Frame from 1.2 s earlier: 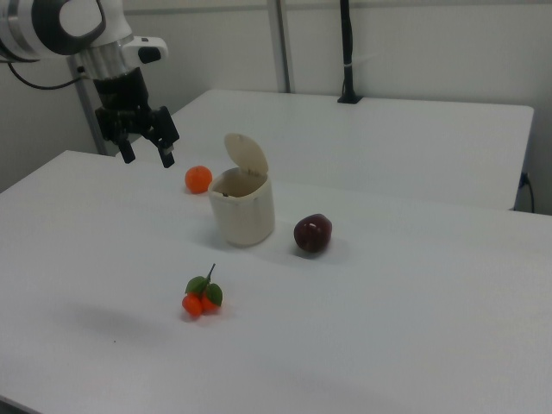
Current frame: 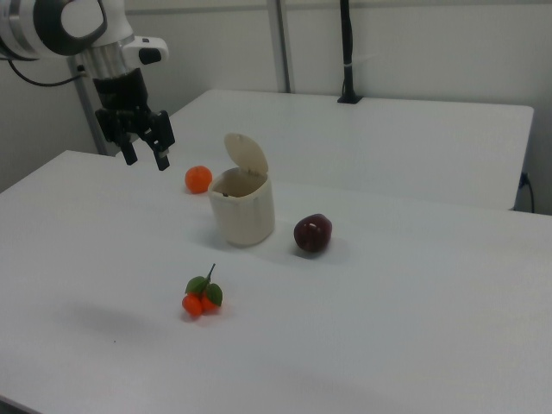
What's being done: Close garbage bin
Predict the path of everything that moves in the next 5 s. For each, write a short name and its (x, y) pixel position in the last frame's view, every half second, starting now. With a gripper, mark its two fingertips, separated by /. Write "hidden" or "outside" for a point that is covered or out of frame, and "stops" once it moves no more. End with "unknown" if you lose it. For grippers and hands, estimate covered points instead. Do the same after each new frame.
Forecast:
cream garbage bin lid: (247, 154) (247, 154) (247, 154) (247, 154) (247, 154) (246, 155) (245, 155) (243, 161) (240, 172) (240, 176) (240, 179)
gripper: (166, 168)/(136, 164) (155, 174)/(154, 174) (178, 165)/(178, 165) (223, 140)/(223, 140) (243, 120)/(243, 120) (251, 122)/(250, 122) (250, 126)/(250, 126) (248, 148)/(247, 148) (232, 171)/(231, 171) (232, 185)/(232, 185) (233, 188)/(233, 188)

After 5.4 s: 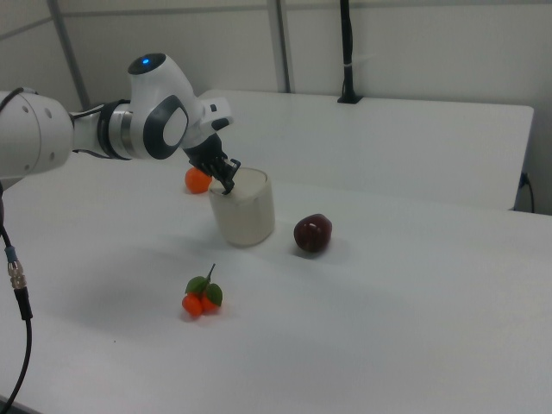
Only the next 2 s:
gripper: (233, 188)/(233, 188) (233, 187)/(233, 186) (205, 171)/(205, 171) (160, 171)/(160, 171) (162, 172)/(144, 170)

